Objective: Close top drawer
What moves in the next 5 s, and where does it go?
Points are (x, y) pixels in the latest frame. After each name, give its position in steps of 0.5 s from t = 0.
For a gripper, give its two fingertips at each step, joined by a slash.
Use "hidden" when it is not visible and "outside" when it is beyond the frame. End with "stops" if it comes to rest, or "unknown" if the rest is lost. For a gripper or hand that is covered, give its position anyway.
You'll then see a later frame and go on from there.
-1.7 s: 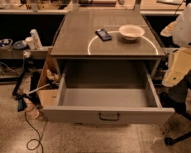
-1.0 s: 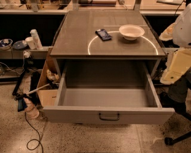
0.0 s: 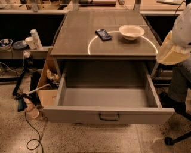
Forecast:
robot gripper with yellow fingers: (157, 58)/(158, 61) (159, 59)/(159, 62) (164, 62)/(165, 65) (172, 65)/(173, 68) (180, 69)/(181, 72) (182, 71)/(183, 73) (182, 77)/(183, 80) (181, 87)/(182, 89) (177, 94)/(177, 97) (168, 97)/(169, 99) (165, 97)/(166, 100)

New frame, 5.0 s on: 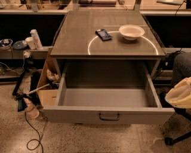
robot gripper with yellow fingers: (165, 97)/(166, 100) (160, 107)/(161, 110) (152, 115)/(153, 118) (145, 121)/(146, 125) (140, 126)/(141, 129) (138, 127)/(139, 131) (137, 128)/(138, 132) (134, 131)/(136, 136) (135, 137)/(136, 141) (136, 142)/(137, 147) (134, 146)/(135, 150)

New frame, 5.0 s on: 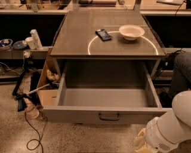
gray drawer with black handle: (107, 94) (107, 94) (107, 94) (107, 94) (107, 94) (107, 94) (107, 94) (107, 89) (107, 85) stops
robot gripper with yellow fingers: (134, 146)/(135, 150) (132, 142)/(133, 147) (128, 135)/(128, 139) (122, 123)/(122, 126) (121, 117)/(121, 120) (120, 117)/(121, 120) (120, 116)/(120, 124) (123, 107)/(123, 132) (125, 100)/(125, 137) (126, 100)/(124, 138) (125, 100)/(123, 139)

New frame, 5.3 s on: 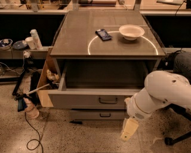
gray drawer with black handle: (107, 85) (107, 85) (107, 85) (107, 85) (107, 85) (106, 83) (106, 82) (106, 80) (106, 79) (106, 77) (106, 76)
robot gripper with yellow fingers: (125, 100)/(122, 139) (122, 108)/(119, 131) (120, 110)/(118, 124) (119, 110)/(118, 118) (118, 109)/(118, 112) (119, 101)/(119, 104) (116, 91)/(116, 94) (116, 91)/(116, 93) (116, 90)/(116, 93) (118, 85)/(116, 98) (121, 80)/(116, 103)

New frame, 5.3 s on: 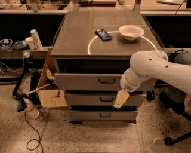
robot gripper with yellow fingers: (122, 76)/(115, 107) (122, 78)/(115, 105) (119, 84)/(115, 100) (118, 87)/(116, 97) (117, 91)/(117, 93) (116, 93)/(116, 95) (115, 91)/(115, 94) (114, 87)/(114, 90) (115, 83)/(115, 86) (115, 81)/(115, 83) (116, 78)/(114, 87)

